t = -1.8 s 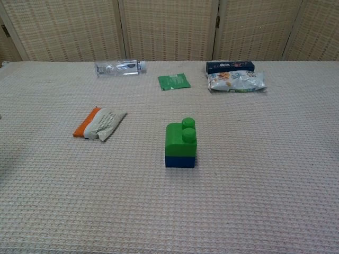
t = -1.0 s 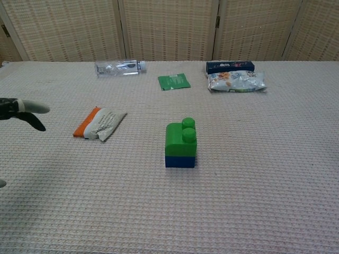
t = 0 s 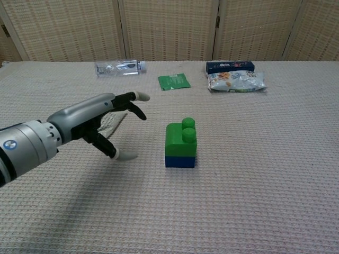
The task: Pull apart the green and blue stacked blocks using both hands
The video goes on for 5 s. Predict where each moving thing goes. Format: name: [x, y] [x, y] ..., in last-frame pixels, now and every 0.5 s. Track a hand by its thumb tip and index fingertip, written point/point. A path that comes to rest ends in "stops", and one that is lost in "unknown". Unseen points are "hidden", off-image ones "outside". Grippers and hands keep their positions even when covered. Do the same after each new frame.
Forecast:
green toy block: [181, 139] [181, 139] [181, 139] [181, 139] [181, 137] [178, 130] [173, 112] [165, 81] [158, 61] stops
blue toy block: [180, 151] [180, 151] [180, 151] [180, 151] [181, 149] [180, 145] [176, 130] [170, 101] [164, 83] stops
left robot hand: [138, 156]/[150, 98] [155, 157]/[163, 102] [171, 157]/[175, 105] [178, 154]/[181, 109] [179, 152]/[180, 122] [177, 146]/[176, 116] [172, 129]/[170, 99] [163, 98]/[160, 67] [156, 77]/[153, 49] [153, 76]/[150, 49] [154, 77]/[151, 50]
right robot hand: outside outside outside outside outside outside outside [300, 139]/[277, 87] [242, 118]/[232, 77] [214, 111]/[208, 77] [194, 98]/[189, 69]

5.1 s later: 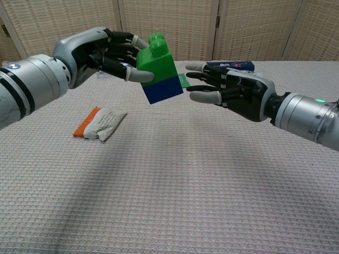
green toy block: [157, 61] [158, 60] [160, 63] [160, 63] [161, 63] [163, 57] [160, 35] [136, 55] [109, 107] [104, 129] [106, 141]
blue toy block: [162, 83] [163, 83] [164, 86] [160, 84] [160, 84] [163, 83] [171, 92] [201, 102] [244, 113] [272, 124] [254, 140]
left robot hand: [154, 77]/[151, 50] [156, 76]/[153, 50] [158, 79]/[156, 52] [158, 77]/[156, 49] [159, 76]/[156, 49] [162, 69]/[159, 44] [158, 48]/[154, 23] [134, 68]/[132, 42] [107, 121]/[110, 93] [102, 142]/[104, 115] [102, 148]/[106, 102]
right robot hand: [190, 95]/[185, 67] [172, 96]/[171, 69] [163, 96]/[164, 71] [156, 95]/[162, 71] [156, 96]/[162, 71] [161, 95]/[167, 71] [169, 106]/[172, 81] [203, 117]/[203, 87] [249, 128]/[246, 93] [277, 138]/[270, 105] [281, 145]/[260, 105]

